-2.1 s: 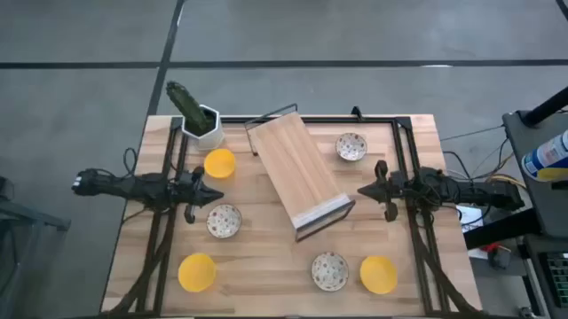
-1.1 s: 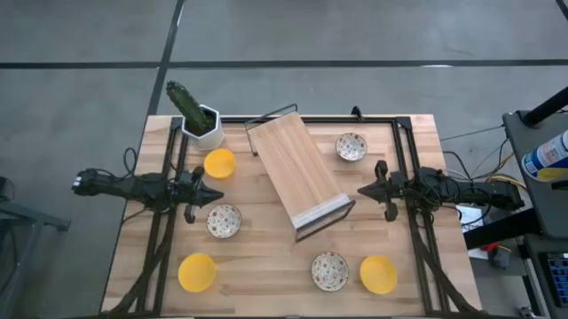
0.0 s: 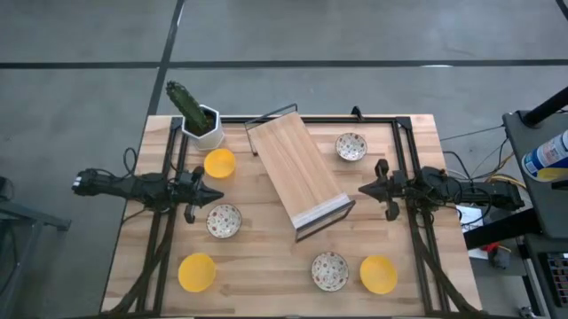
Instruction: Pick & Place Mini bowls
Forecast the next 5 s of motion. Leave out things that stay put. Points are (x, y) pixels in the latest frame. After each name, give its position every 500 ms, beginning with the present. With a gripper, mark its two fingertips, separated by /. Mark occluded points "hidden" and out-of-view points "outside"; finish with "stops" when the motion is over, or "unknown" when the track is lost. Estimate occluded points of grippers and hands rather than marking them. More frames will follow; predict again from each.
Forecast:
robot's left gripper: (222, 196)/(222, 196) (222, 196)/(222, 196) (214, 181)/(214, 181) (210, 162)/(210, 162) (207, 155)/(207, 155) (199, 153)/(199, 153) stops
robot's right gripper: (359, 189)/(359, 189) (360, 178)/(360, 178) (365, 176)/(365, 176) (364, 179)/(364, 179) (369, 215)/(368, 216) (355, 231)/(357, 231) (342, 256)/(345, 254) (340, 264)/(343, 262) (346, 264)/(348, 261) (342, 266)/(345, 263) (337, 265)/(340, 263)

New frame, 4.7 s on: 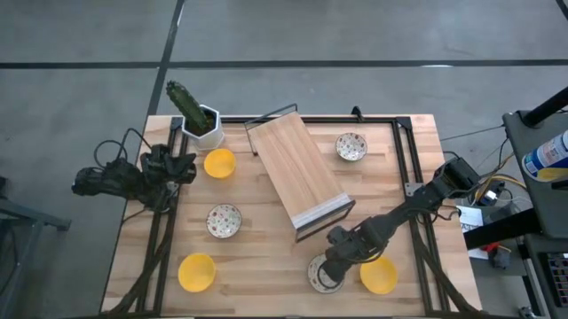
white floral patterned bowl: (326, 273) (326, 274) (324, 277) (318, 276) (311, 242) (308, 193) (308, 147) (298, 143) (289, 139) (283, 136) (282, 136)
robot's right gripper: (339, 265)/(342, 263) (336, 266)/(338, 264) (337, 265)/(337, 265) (331, 271)/(331, 271) (316, 233)/(316, 233) (327, 183)/(327, 183) (323, 145)/(323, 145) (302, 134)/(302, 134) (295, 131)/(295, 131) (297, 133)/(298, 133) (298, 132)/(304, 131)

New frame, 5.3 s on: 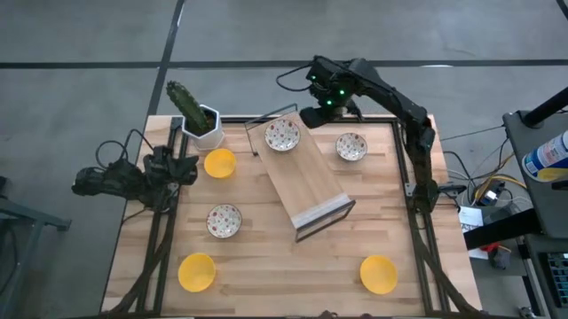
robot's right gripper: (315, 127)/(321, 125) (348, 135)/(353, 133) (367, 146)/(373, 146) (364, 146)/(369, 147) (360, 146)/(364, 146) (356, 142)/(356, 142) (361, 134)/(361, 134) (362, 142)/(362, 142) (357, 143)/(361, 143) (355, 141)/(358, 141) (355, 144)/(356, 144)

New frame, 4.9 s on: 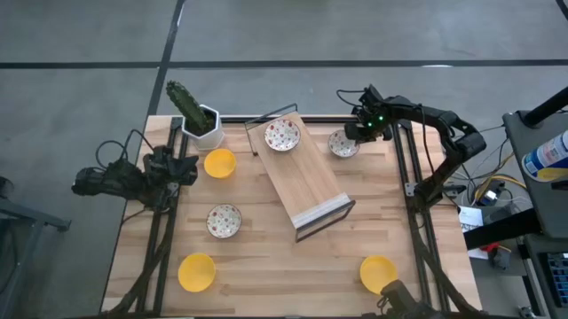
white floral patterned bowl: (343, 144) (339, 129) (333, 115) (314, 111) (292, 117) (285, 126) (283, 132) stops
robot's right gripper: (356, 144)/(356, 144) (351, 130)/(351, 130) (347, 114)/(347, 114) (328, 110)/(328, 110) (305, 113)/(305, 113) (298, 123)/(298, 123) (295, 126)/(295, 126) (295, 127)/(295, 127) (294, 126)/(298, 125) (295, 116)/(300, 114) (295, 119)/(295, 119)

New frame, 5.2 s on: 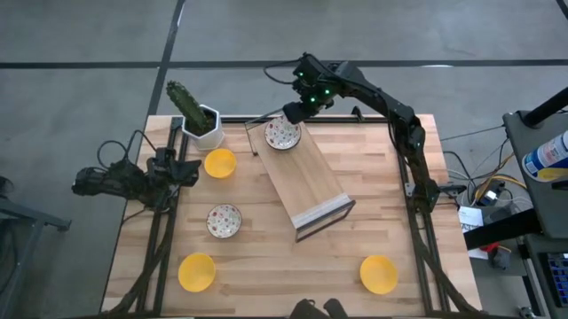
white floral patterned bowl: (224, 221) (224, 221) (224, 221) (224, 221) (224, 221) (224, 221) (224, 221) (226, 221) (228, 221) (231, 215) (233, 203)
robot's left gripper: (201, 162)/(201, 162) (201, 162)/(201, 162) (210, 170)/(210, 170) (212, 192)/(213, 192) (212, 196)/(215, 198) (214, 202)/(217, 204) (218, 207)/(221, 209) (218, 207)/(222, 210) (221, 210)/(224, 213) (226, 209)/(226, 210) (224, 196)/(224, 196)
robot's right gripper: (295, 119)/(295, 119) (296, 123)/(296, 123) (291, 117)/(291, 117) (281, 122)/(281, 122) (277, 129)/(277, 129) (276, 132)/(276, 132) (276, 133)/(276, 132) (276, 133)/(276, 133) (274, 132)/(274, 132) (274, 132)/(274, 132) (280, 125)/(280, 125)

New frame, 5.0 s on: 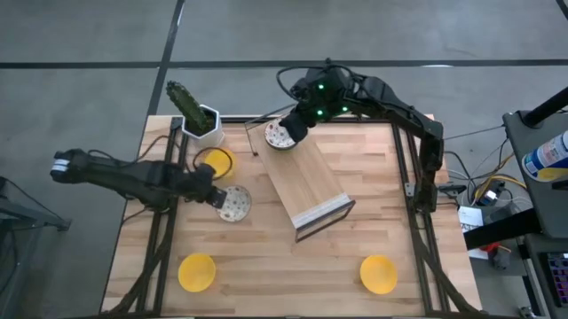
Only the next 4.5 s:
white floral patterned bowl: (233, 203) (236, 179) (254, 152) (276, 130) (283, 125) (281, 127) stops
robot's left gripper: (224, 196)/(224, 196) (226, 172)/(226, 172) (242, 145)/(242, 145) (265, 117)/(265, 117) (270, 121)/(270, 121) (267, 121)/(267, 121) (266, 122)/(268, 122) (264, 122)/(267, 122) (238, 141)/(241, 142) (225, 164)/(228, 166)
robot's right gripper: (280, 125)/(280, 125) (290, 119)/(290, 119) (305, 114)/(305, 114) (301, 115)/(301, 115) (298, 126)/(298, 126) stops

